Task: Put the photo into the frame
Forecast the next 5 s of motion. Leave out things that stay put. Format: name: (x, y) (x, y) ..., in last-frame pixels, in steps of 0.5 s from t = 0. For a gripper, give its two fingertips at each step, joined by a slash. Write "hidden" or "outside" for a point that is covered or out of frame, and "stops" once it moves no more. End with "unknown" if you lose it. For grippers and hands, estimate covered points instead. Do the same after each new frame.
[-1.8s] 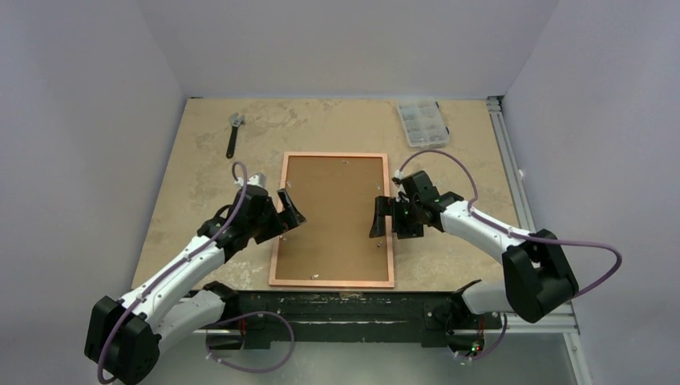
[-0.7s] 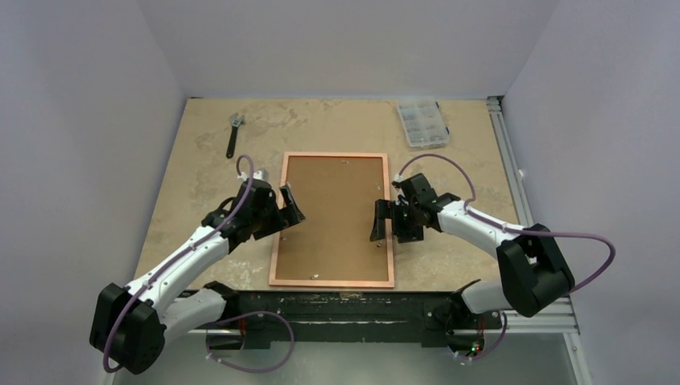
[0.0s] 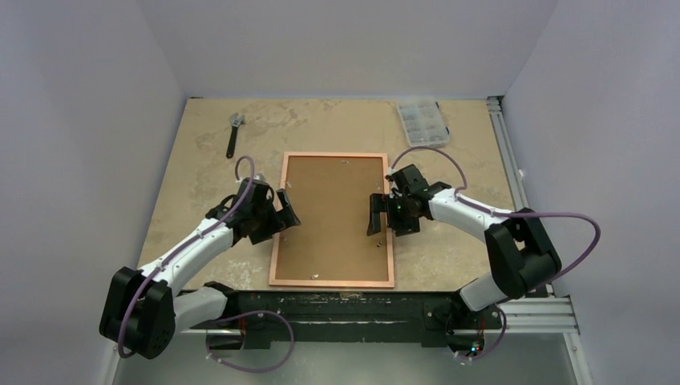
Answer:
robot's right gripper: (369, 233)/(394, 234) (374, 236)/(398, 236) (376, 242)/(394, 240) (383, 242)/(387, 242) (383, 242)/(388, 241) (380, 248)/(390, 246) (387, 246)/(389, 246) (387, 241)/(389, 241) (387, 234)/(390, 234) (386, 232)/(388, 233) (381, 229)/(396, 231)

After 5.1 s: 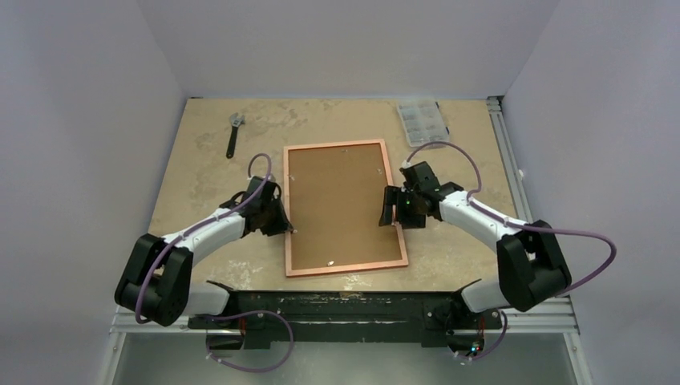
wooden picture frame with brown backing: (341, 207) (348, 211) (360, 226) (361, 231) (361, 231) (361, 231) (361, 231) (361, 231) (359, 232) (358, 232) (350, 235)
robot's left gripper: (288, 231)/(291, 230) (297, 236)/(300, 235) (304, 249)/(307, 249) (296, 249)/(322, 241) (297, 227)/(323, 218) (286, 215)/(310, 204) (297, 205)/(318, 196) (302, 201)/(319, 195) (298, 200)/(312, 194) (303, 197)/(306, 196) (291, 205)/(310, 197)
robot's right gripper: (381, 223)/(400, 226) (391, 198)/(413, 205) (397, 195)/(419, 203) (391, 200)/(411, 208) (371, 213)/(391, 217) (376, 191)/(401, 195) (406, 187)/(430, 196) (391, 196)/(412, 203) (389, 197)/(409, 204) (389, 197)/(409, 204) (381, 202)/(401, 208)

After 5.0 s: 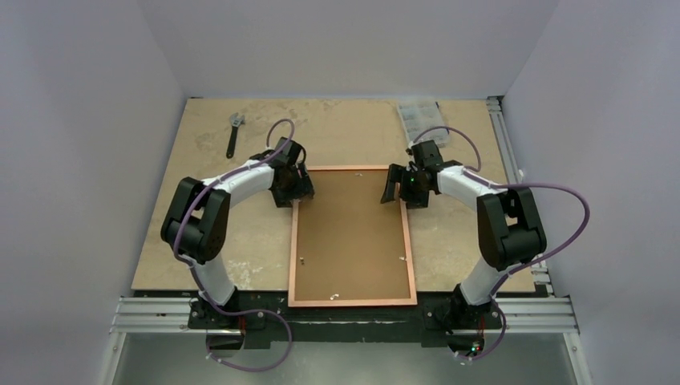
robot's left gripper: (292, 205)/(310, 197) (284, 205)/(304, 195) (283, 206)/(304, 196) (283, 206)/(303, 197) (282, 207)/(302, 198) (282, 208)/(302, 199) (280, 209)/(301, 200) (280, 209)/(300, 201) (302, 190)/(321, 184) (299, 196)/(323, 191) (277, 265)/(305, 255)
robot's right gripper: (382, 202)/(402, 207) (379, 202)/(401, 204) (383, 206)/(399, 206) (390, 203)/(391, 203) (386, 201)/(395, 201) (377, 200)/(393, 201) (387, 196)/(388, 196) (375, 200)/(389, 200) (384, 227)/(399, 229) (383, 219)/(405, 221) (371, 202)/(393, 204)

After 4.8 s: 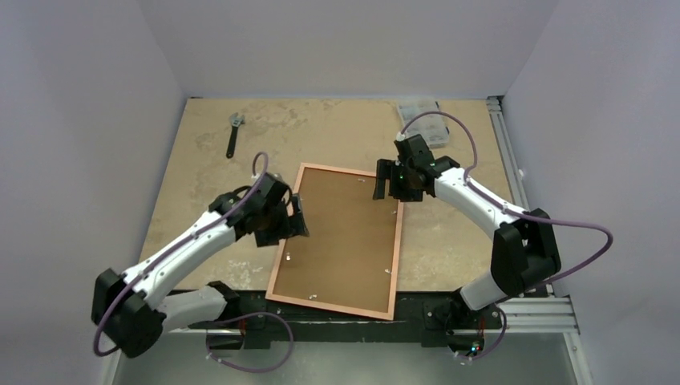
wooden picture frame with brown backing: (341, 240) (341, 240) (341, 240) (341, 240) (340, 239) (339, 237) (339, 237) (339, 237) (342, 233) (348, 228) (348, 228)
robot's left gripper: (280, 242)/(307, 234) (278, 287)/(306, 276) (286, 280)/(313, 270) (288, 278)/(314, 267) (291, 273)/(318, 262) (291, 268)/(319, 258) (264, 254)/(287, 248) (273, 250)/(281, 249) (279, 239)/(285, 239) (289, 206)/(295, 206) (272, 250)/(299, 240)
robot's right gripper: (375, 197)/(398, 199) (369, 197)/(392, 199) (353, 167)/(373, 164) (331, 178)/(348, 168) (357, 163)/(358, 163) (370, 168)/(382, 169) (371, 165)/(386, 169) (372, 171)/(386, 175) (373, 169)/(388, 173) (378, 174)/(393, 178) (378, 180)/(395, 184)

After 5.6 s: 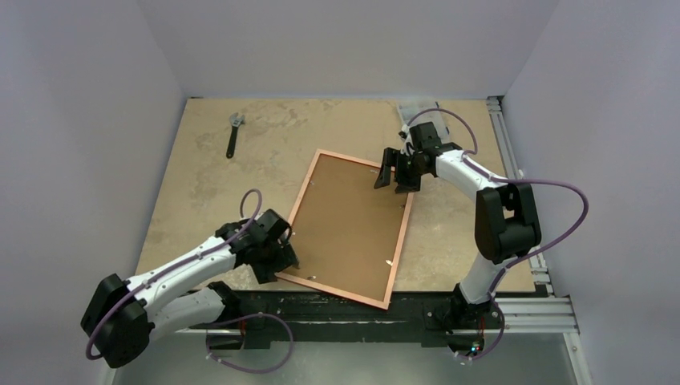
robot's left gripper: (279, 277)/(296, 267) (300, 251)/(300, 250) (285, 225)/(286, 225) (270, 210)/(294, 202) (274, 238)/(295, 226) (275, 224)/(287, 218) (276, 220)/(276, 220) (277, 213)/(289, 208) (272, 218)/(291, 211) (264, 213)/(283, 206) (265, 223)/(277, 218)
robot's right gripper: (376, 186)/(393, 190) (376, 186)/(394, 190) (383, 180)/(401, 184) (412, 192)/(436, 200) (405, 202)/(427, 211) (395, 205)/(417, 212) (394, 205)/(416, 212) (394, 205)/(415, 212) stops

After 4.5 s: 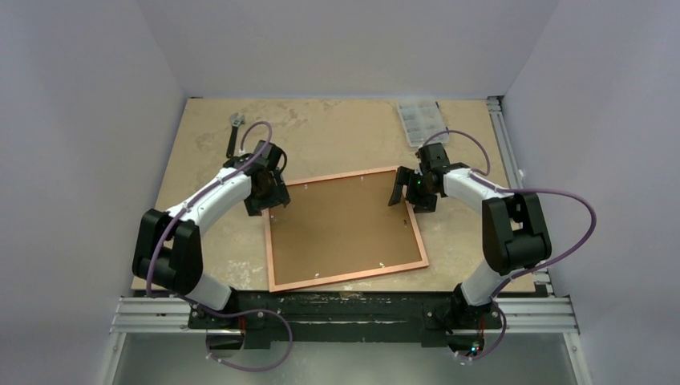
wooden picture frame with brown backing: (342, 228) (342, 228) (342, 228) (342, 231) (321, 233) (320, 233) (320, 233) (320, 233) (320, 233) (319, 233) (323, 223)
robot's left gripper: (263, 214)/(282, 206) (266, 222)/(276, 219) (268, 220)/(270, 220) (264, 220)/(286, 211) (257, 245)/(281, 234) (253, 243)/(277, 231) (252, 244)/(276, 232) (252, 244)/(276, 232) (252, 245)/(276, 233) (251, 244)/(275, 233) (259, 241)/(282, 230)
robot's right gripper: (389, 205)/(410, 211) (389, 205)/(410, 211) (389, 205)/(410, 211) (388, 208)/(409, 213) (372, 225)/(394, 226) (378, 234)/(396, 233) (391, 232)/(391, 232) (384, 236)/(400, 234) (386, 235)/(393, 234) (390, 234)/(391, 234) (394, 220)/(395, 220)

